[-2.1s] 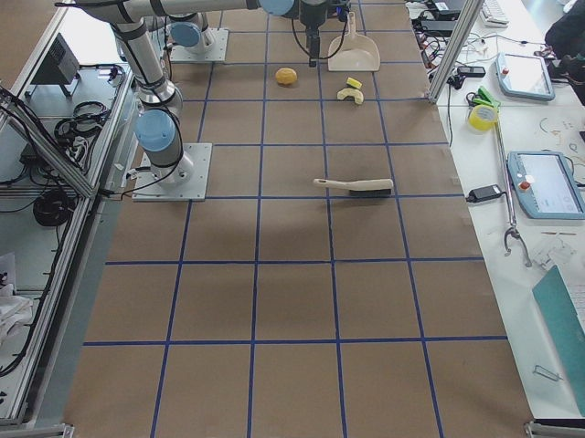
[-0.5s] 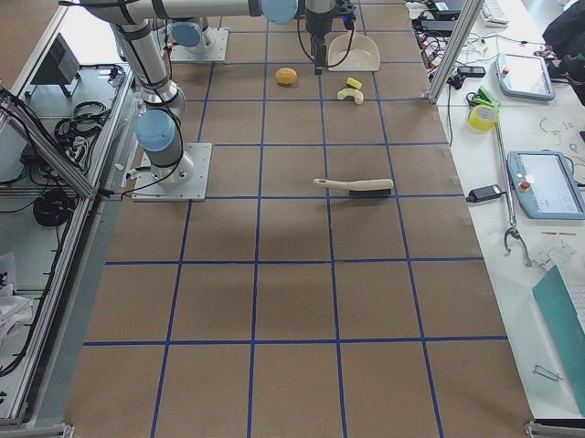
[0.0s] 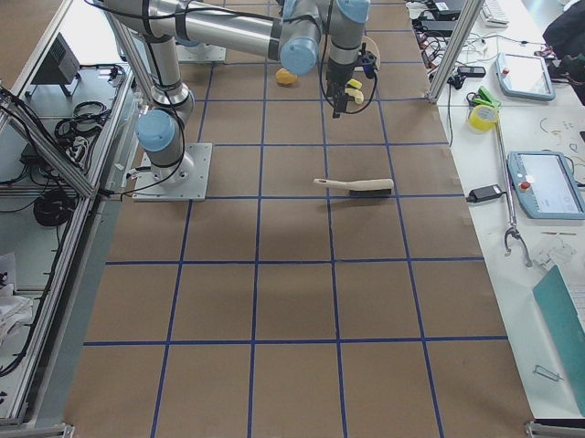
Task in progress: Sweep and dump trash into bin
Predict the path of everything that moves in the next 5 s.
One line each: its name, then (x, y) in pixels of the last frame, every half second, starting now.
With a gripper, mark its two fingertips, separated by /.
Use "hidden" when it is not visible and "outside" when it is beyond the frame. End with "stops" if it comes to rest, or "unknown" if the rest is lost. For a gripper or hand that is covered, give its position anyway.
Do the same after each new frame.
beige hand brush with black bristles: (359, 187) (359, 187) (359, 187) (359, 187) (359, 187) (359, 182) (358, 167) (357, 153) (354, 136) (347, 114) (342, 99)
robot's left gripper: outside outside outside (335, 3)/(355, 3) (338, 10)/(357, 10) (339, 18)/(357, 19) (340, 22)/(358, 22) (342, 25)/(360, 25) (345, 28)/(357, 27) (349, 27)/(356, 26) (350, 24)/(356, 24)
robot's right gripper: (329, 97)/(335, 117) (340, 146)/(346, 166) (332, 167)/(337, 186) (323, 175)/(327, 193) (322, 179)/(325, 195) (323, 181)/(325, 193) (325, 182)/(326, 189) (325, 160)/(326, 166) (318, 118)/(318, 123) (313, 100)/(313, 105) (312, 94)/(312, 98)

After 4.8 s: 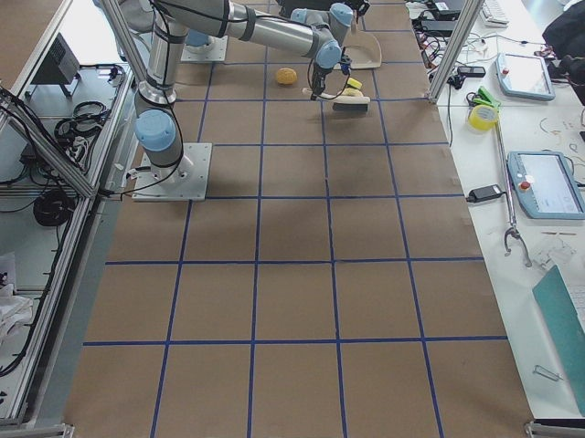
beige hand brush with black bristles: (342, 100) (341, 98) (342, 91) (343, 83) (344, 74) (344, 62) (343, 54) (336, 57) (326, 62) (305, 72) (285, 82)
beige dustpan: (356, 48) (354, 48) (354, 49) (354, 50) (354, 51) (354, 51) (353, 51) (350, 49) (343, 48) (327, 49) (312, 49)
pale curved bread piece: (351, 95) (351, 94) (351, 86) (350, 78) (350, 73) hidden hidden hidden (340, 52) (324, 52) (309, 53)
yellow and green sponge: (354, 83) (354, 83) (356, 76) (358, 69) (360, 62) (362, 55) (363, 50) (361, 49) (355, 49) (340, 49) (324, 50)
robot's left gripper: (350, 25)/(357, 24) (349, 25)/(356, 25) (349, 29)/(356, 28) (349, 28)/(356, 28) (350, 28)/(356, 28) (350, 28)/(356, 28) (350, 28)/(357, 28) (349, 25)/(356, 25) (341, 23)/(347, 24) (326, 25)/(332, 25) (312, 24)/(318, 24)
robot's right gripper: (312, 95)/(312, 100) (311, 92)/(312, 97) (311, 89)/(311, 93) (314, 76)/(314, 80) (314, 62)/(314, 66) (315, 51)/(315, 55) (316, 49)/(316, 54) (314, 49)/(314, 53) (288, 58)/(288, 62) (266, 70)/(265, 74) (253, 69)/(252, 73)

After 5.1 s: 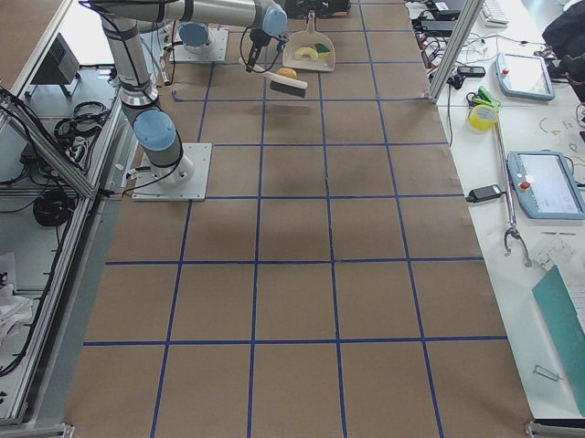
beige hand brush with black bristles: (282, 84) (271, 81) (271, 80) (272, 80) (276, 78) (286, 74) (295, 66) (302, 60) (311, 60) (325, 71) (339, 82)
orange-brown lumpy potato: (286, 77) (286, 77) (286, 76) (286, 76) (288, 73) (291, 66) (298, 60) (302, 54) (303, 51) hidden hidden
robot's right gripper: (250, 68)/(249, 71) (239, 64)/(237, 68) (235, 63)/(233, 67) (239, 64)/(237, 67) (246, 65)/(244, 68) (256, 60)/(254, 64) (266, 55)/(264, 59) (275, 46)/(273, 50) (278, 48)/(277, 52) (290, 49)/(289, 53) (306, 63)/(305, 68)

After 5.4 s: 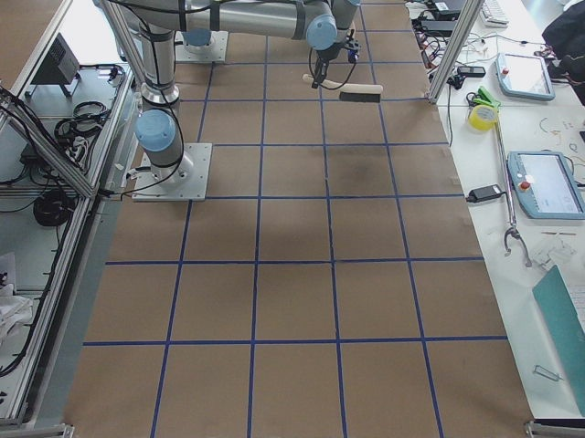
beige hand brush with black bristles: (349, 89) (356, 122) (362, 155) (366, 181) (362, 184) (357, 187) stops
robot's left gripper: (321, 1)/(328, 1) outside outside outside outside outside outside outside outside outside outside
robot's right gripper: (315, 83)/(314, 88) (326, 118)/(326, 123) (332, 162)/(333, 168) (328, 181)/(329, 187) (321, 185)/(322, 192) (320, 185)/(321, 191) (318, 185)/(319, 191) (321, 183)/(322, 194) (323, 177)/(325, 197) (335, 158)/(339, 178) (332, 100)/(336, 119)

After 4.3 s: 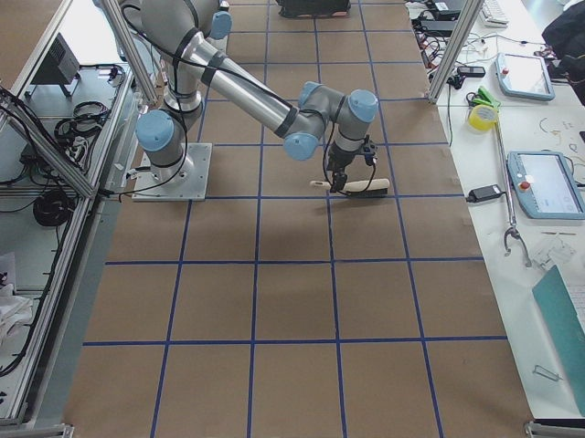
robot's right gripper: (329, 172)/(331, 192) (337, 129)/(341, 149) (326, 74)/(330, 92) (320, 61)/(320, 79) (316, 54)/(316, 73) stops

